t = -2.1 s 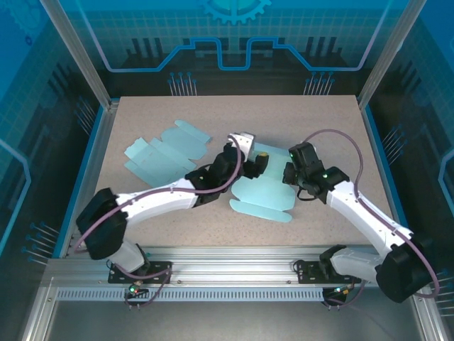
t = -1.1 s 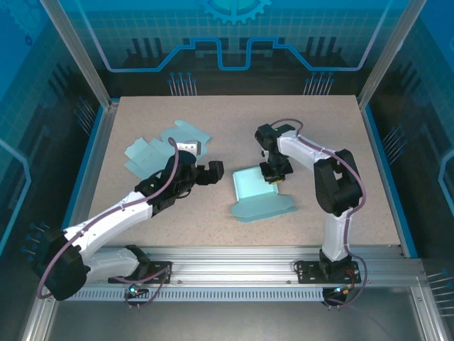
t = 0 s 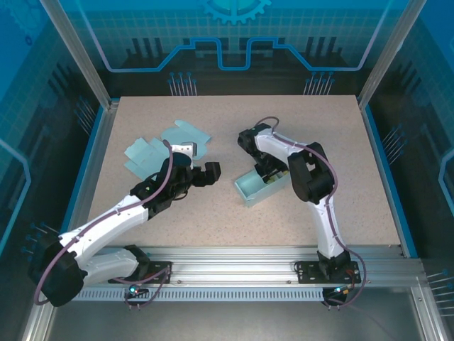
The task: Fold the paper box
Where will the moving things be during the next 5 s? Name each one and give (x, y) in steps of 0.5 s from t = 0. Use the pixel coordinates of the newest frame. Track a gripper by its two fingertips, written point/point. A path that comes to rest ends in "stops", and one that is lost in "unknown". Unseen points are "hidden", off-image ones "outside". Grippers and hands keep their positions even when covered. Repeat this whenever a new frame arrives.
light blue paper box: (263, 185) (263, 185) (263, 185) (263, 185) (263, 185) (263, 177) (263, 171) (263, 170) (265, 171) (271, 175) (275, 178)
robot's left gripper: (192, 165)/(216, 165) (191, 166)/(215, 165) (202, 163)/(221, 165) (212, 163)/(226, 166) (221, 176)/(231, 178) (234, 197)/(243, 199) (234, 188)/(246, 191) (218, 156)/(229, 155) (228, 170)/(236, 169) (243, 193)/(250, 192) (230, 173)/(243, 175)
robot's right gripper: (273, 180)/(284, 174) (262, 167)/(286, 157) (292, 164)/(324, 162) (294, 214)/(314, 219) (282, 200)/(290, 204) (282, 178)/(289, 181) (292, 159)/(303, 164) (299, 193)/(320, 205) (287, 206)/(308, 218) (290, 189)/(315, 198) (304, 185)/(329, 190)

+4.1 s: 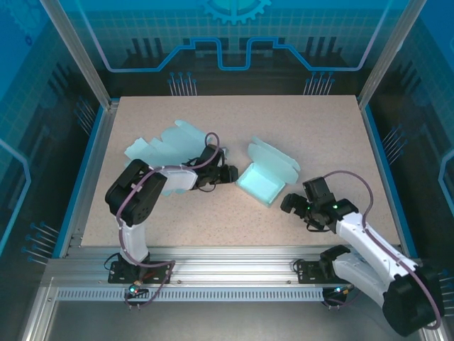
light blue paper box: (268, 173) (272, 176) (275, 179) (275, 179) (275, 177) (255, 168) (256, 169) (257, 169) (254, 168) stops
robot's left gripper: (228, 175)/(236, 175) (245, 197)/(252, 196) (231, 168)/(244, 171) (241, 162)/(250, 170) (250, 168)/(250, 168) (229, 162)/(229, 162) (228, 165)/(228, 166) (228, 166)/(228, 166) (228, 164)/(228, 165) (225, 152)/(229, 155) (225, 154)/(228, 156)
robot's right gripper: (286, 205)/(308, 217) (291, 187)/(317, 195) (306, 181)/(330, 187) (302, 170)/(322, 174) (299, 170)/(320, 173) (294, 169)/(312, 171) (281, 168)/(297, 167) (271, 153)/(283, 149) (272, 154)/(279, 152) stops

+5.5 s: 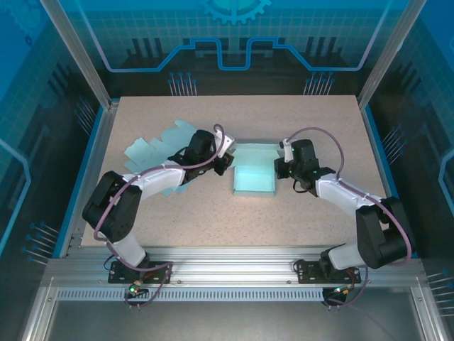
light blue paper box: (255, 169) (255, 168) (253, 171) (253, 176) (250, 183) (250, 186) (251, 189) (253, 192) stops
robot's left gripper: (232, 157)/(232, 157) (235, 157)/(236, 157) (236, 161)/(236, 161) (235, 168)/(236, 169) (235, 175)/(235, 176) (233, 189)/(234, 189) (225, 190)/(236, 192) (213, 191)/(235, 197) (207, 177)/(230, 184) (217, 147)/(243, 152) (223, 163)/(247, 169)
robot's right gripper: (277, 163)/(279, 162) (275, 163)/(276, 163) (273, 164)/(273, 164) (273, 173)/(273, 173) (271, 181)/(272, 181) (271, 191)/(271, 191) (266, 196)/(273, 195) (266, 204)/(286, 202) (264, 202)/(291, 196) (278, 169)/(308, 171) (276, 183)/(302, 189)

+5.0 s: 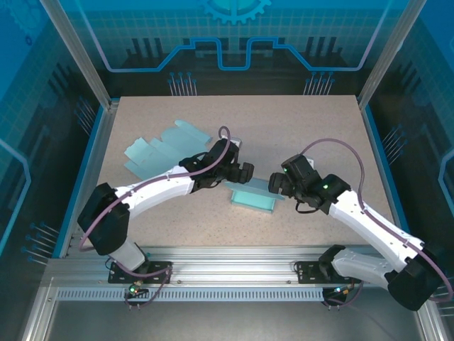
light blue paper box: (254, 193) (254, 194) (252, 195) (250, 195) (245, 191) (246, 188) (245, 185) (244, 182) (246, 180) (263, 177) (273, 176)
robot's left gripper: (223, 162)/(247, 169) (220, 179)/(242, 184) (220, 190)/(238, 192) (223, 189)/(237, 191) (223, 188)/(229, 187) (225, 185)/(226, 184) (223, 183)/(224, 183) (223, 182)/(223, 181) (218, 186)/(223, 184) (224, 177)/(241, 189) (248, 181)/(259, 206)
robot's right gripper: (276, 183)/(302, 188) (273, 198)/(297, 205) (274, 204)/(296, 211) (274, 202)/(296, 209) (266, 193)/(286, 203) (257, 188)/(273, 197) (255, 188)/(269, 197) (249, 181)/(259, 187) (253, 179)/(259, 183) (273, 174)/(278, 180) (284, 177)/(288, 183)

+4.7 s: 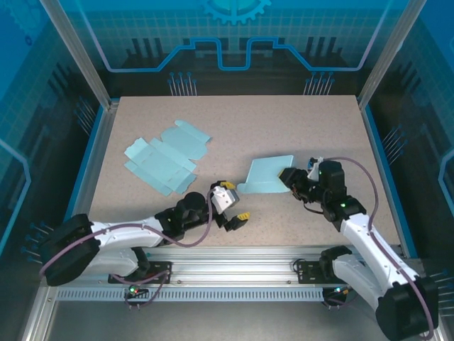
light blue paper box: (270, 175) (274, 176) (278, 176) (281, 176) (279, 177) (277, 177) (266, 178) (248, 188) (241, 190) stops
robot's left gripper: (234, 188)/(248, 212) (255, 175)/(266, 199) (261, 168)/(271, 189) (262, 168)/(271, 189) (258, 169)/(265, 189) (259, 174)/(263, 184) (252, 176)/(254, 185) (230, 190)/(232, 201) (225, 191)/(226, 201) (231, 183)/(232, 195) (231, 178)/(232, 200)
robot's right gripper: (279, 174)/(284, 181) (285, 179)/(289, 185) (286, 177)/(291, 184) (286, 177)/(290, 184) (284, 178)/(289, 185) (284, 176)/(288, 184) (283, 174)/(292, 188) (290, 166)/(306, 180) (287, 171)/(307, 179) (271, 182)/(289, 179) (268, 174)/(283, 171)

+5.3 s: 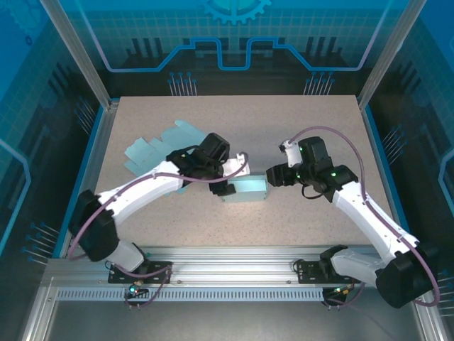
robot's left gripper: (229, 166)/(233, 187) (201, 161)/(216, 173) (204, 169)/(216, 178) (208, 175)/(218, 183) (215, 178)/(220, 182) (219, 181)/(220, 182) (218, 178)/(221, 181) (220, 178)/(221, 178) (224, 177)/(225, 177) stops
robot's right gripper: (269, 173)/(283, 169) (266, 174)/(279, 169) (263, 175)/(275, 170) (263, 177)/(275, 172) (265, 180)/(272, 177) (266, 180)/(270, 179) (266, 181)/(268, 180) (266, 181)/(269, 179) (266, 180)/(271, 179) (264, 180)/(274, 179) (270, 178)/(277, 177)

